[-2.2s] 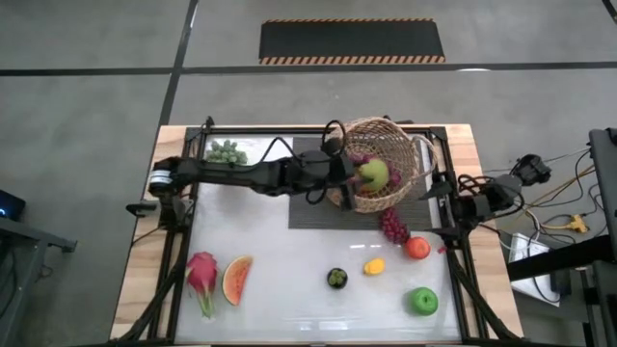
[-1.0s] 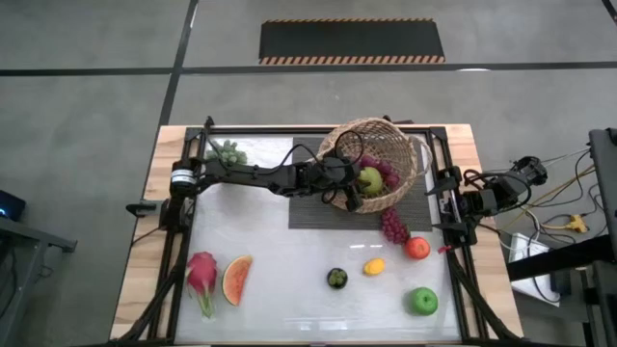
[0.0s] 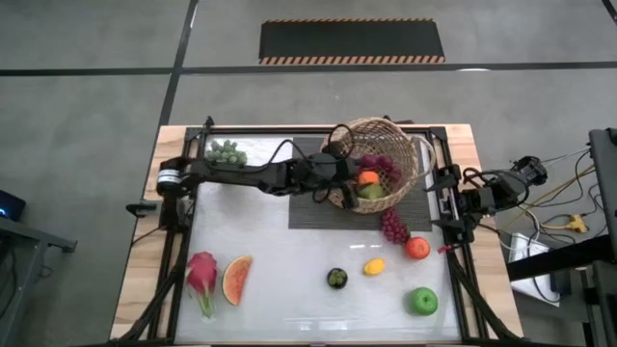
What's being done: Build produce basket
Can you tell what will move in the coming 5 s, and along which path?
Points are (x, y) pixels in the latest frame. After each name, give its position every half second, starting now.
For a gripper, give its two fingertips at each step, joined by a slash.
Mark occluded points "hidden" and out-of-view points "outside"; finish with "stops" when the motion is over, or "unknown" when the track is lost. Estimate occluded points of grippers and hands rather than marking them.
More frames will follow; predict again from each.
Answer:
robot's left gripper: (366, 163)/(372, 182) (351, 228)/(347, 250) (319, 228)/(317, 251) (300, 216)/(300, 239) stops
robot's right gripper: (416, 227)/(410, 200) (412, 225)/(407, 198) (398, 235)/(392, 209) (379, 261)/(372, 235) (365, 296)/(358, 269) (347, 303)/(344, 277) (337, 293)/(337, 269) (334, 290)/(334, 268) (334, 290)/(335, 268) (334, 285)/(335, 273) (335, 282)/(335, 275)

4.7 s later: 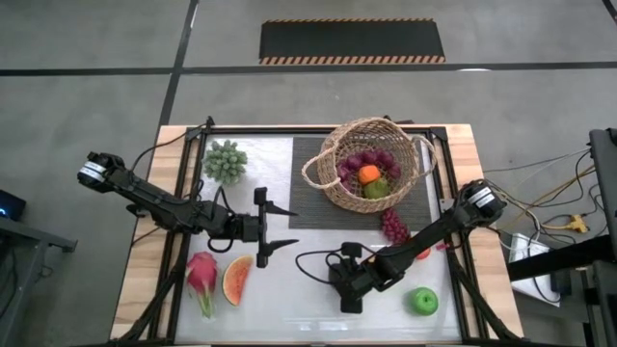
green pear: (376, 189) (376, 189) (376, 189) (376, 189) (376, 189) (376, 189) (376, 189) (374, 192) (369, 199) (365, 204) (365, 204)
dark mangosteen: (337, 278) (339, 276) (340, 274) (344, 232) (350, 189) (348, 167) (342, 161) (342, 159) (339, 159) (333, 162) (332, 161)
wicker basket: (369, 165) (369, 165) (369, 165) (369, 165) (369, 165) (368, 165) (368, 165) (364, 170) (356, 180) (352, 185) (351, 185)
small orange fruit: (368, 174) (368, 174) (368, 174) (368, 174) (368, 174) (368, 174) (368, 174) (364, 179) (355, 189) stops
large purple grape bunch: (368, 167) (368, 167) (368, 167) (368, 167) (368, 167) (368, 167) (367, 168) (365, 171) (357, 177) (350, 181) (350, 179)
robot's left gripper: (298, 215)/(299, 238) (297, 212)/(298, 235) (293, 207)/(295, 230) (285, 205)/(288, 228) (285, 206)/(287, 228) (285, 206)/(287, 228) (285, 206)/(287, 228) (285, 206)/(288, 229) (290, 213)/(291, 236) (311, 235)/(312, 256) (334, 232)/(336, 250)
robot's right gripper: (334, 283)/(335, 275) (335, 280)/(335, 276) (336, 277)/(336, 273) (348, 218)/(349, 213) (354, 156)/(357, 153) (357, 142)/(361, 140) (348, 140)/(357, 134) (349, 143)/(360, 134) (348, 148)/(359, 138) (348, 152)/(357, 139) (355, 202)/(357, 185)

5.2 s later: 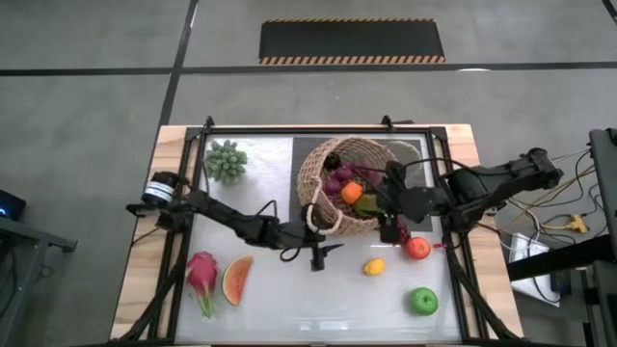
green pear: (365, 204) (363, 184) stops
dark mangosteen: (332, 161) (336, 141) stops
watermelon slice: (236, 280) (236, 280) (236, 280) (236, 280) (236, 280) (237, 278) (260, 268) (311, 251) (315, 233) (318, 224) (326, 221)
wicker basket: (351, 185) (353, 163) stops
small orange fruit: (352, 193) (352, 171) stops
large purple grape bunch: (350, 178) (351, 159) stops
robot's left gripper: (341, 227)/(343, 241) (337, 208)/(340, 220) (318, 233)/(320, 246) (230, 257)/(239, 266) (228, 259)/(239, 271) (233, 264)/(240, 272) (262, 247)/(264, 251) (311, 241)/(312, 247) (311, 224)/(313, 230) (313, 212)/(316, 218) (312, 209)/(318, 223)
robot's right gripper: (360, 210)/(362, 195) (364, 221)/(365, 212) (366, 237)/(366, 230) (356, 245)/(355, 232) (357, 246)/(355, 231) (357, 246)/(355, 231) (356, 246)/(356, 232) (346, 252)/(345, 237) (333, 245)/(335, 228) (317, 234)/(321, 215) (318, 224)/(318, 222)

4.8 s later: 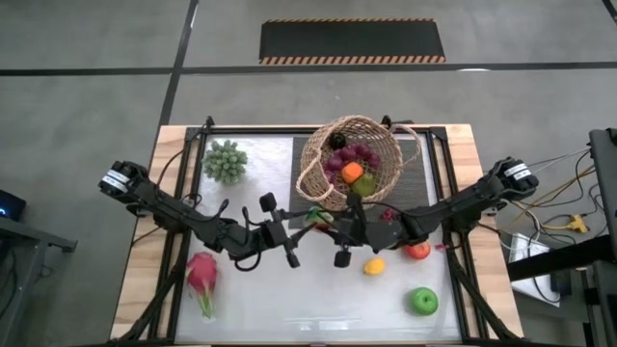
watermelon slice: (320, 220) (335, 224) (350, 228) (358, 201) (365, 166) (370, 156) stops
robot's left gripper: (313, 211)/(317, 220) (311, 206)/(319, 226) (303, 210)/(309, 230) (291, 208)/(296, 228) (286, 204)/(291, 224) (285, 202)/(291, 222) (285, 202)/(291, 222) (284, 203)/(291, 223) (282, 246)/(291, 261) (208, 272)/(225, 280) (194, 275)/(216, 283)
robot's right gripper: (316, 225)/(317, 220) (324, 225)/(324, 222) (346, 235)/(346, 233) (350, 172)/(351, 169) (363, 150)/(365, 148) (364, 144)/(373, 136) (353, 161)/(361, 152) (344, 204)/(349, 191) (346, 240)/(347, 226) (354, 236)/(356, 221) (357, 234)/(358, 220)

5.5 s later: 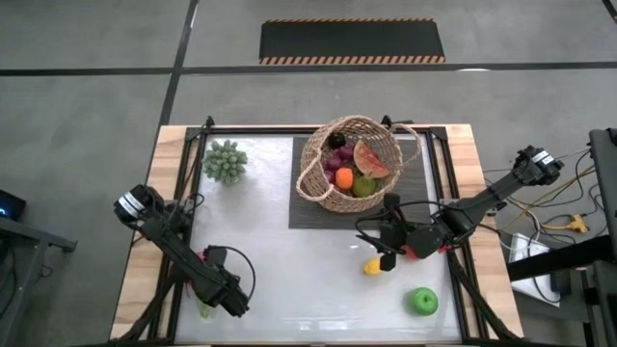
pink dragon fruit: (202, 280) (228, 269) (288, 251) (333, 247) (337, 241) (340, 235) (341, 233) (349, 228) (358, 221) (353, 219) (351, 220)
robot's left gripper: (194, 274)/(213, 281) (223, 267)/(234, 273) (279, 247)/(286, 260) (322, 241)/(325, 256) (328, 233)/(331, 248) (330, 229)/(334, 244) (330, 228)/(334, 243) (324, 223)/(329, 245) (315, 219)/(322, 242) (329, 222)/(336, 243) (336, 230)/(340, 245)
robot's right gripper: (356, 234)/(357, 220) (357, 235)/(358, 221) (350, 249)/(350, 230) (351, 261)/(347, 236) (348, 257)/(345, 231) (344, 245)/(345, 218) (344, 240)/(345, 221) (354, 233)/(354, 219) (368, 221)/(369, 207) (359, 225)/(362, 210) (359, 225)/(362, 210)

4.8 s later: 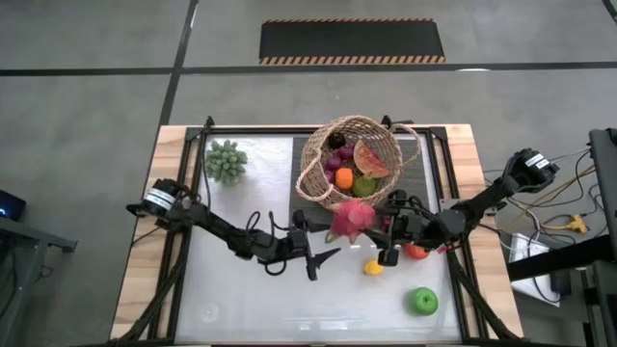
pink dragon fruit: (351, 220) (351, 220) (352, 216) (349, 182) (351, 156) (356, 151) (354, 166) (353, 180) stops
robot's left gripper: (335, 228)/(340, 248) (338, 234)/(338, 236) (336, 235)/(336, 235) (330, 197)/(330, 197) (332, 179)/(332, 179) (339, 164)/(339, 164) (339, 166)/(343, 172) (327, 213)/(329, 224) (312, 232)/(312, 243) (310, 227)/(310, 237) (310, 225)/(310, 235)
robot's right gripper: (359, 225)/(362, 210) (358, 226)/(361, 211) (358, 227)/(364, 203) (370, 208)/(383, 187) (379, 215)/(392, 193) (379, 217)/(392, 195) (379, 217)/(392, 195) (378, 228)/(389, 203) (374, 271)/(376, 246) (391, 263)/(403, 242) (375, 278)/(376, 254)

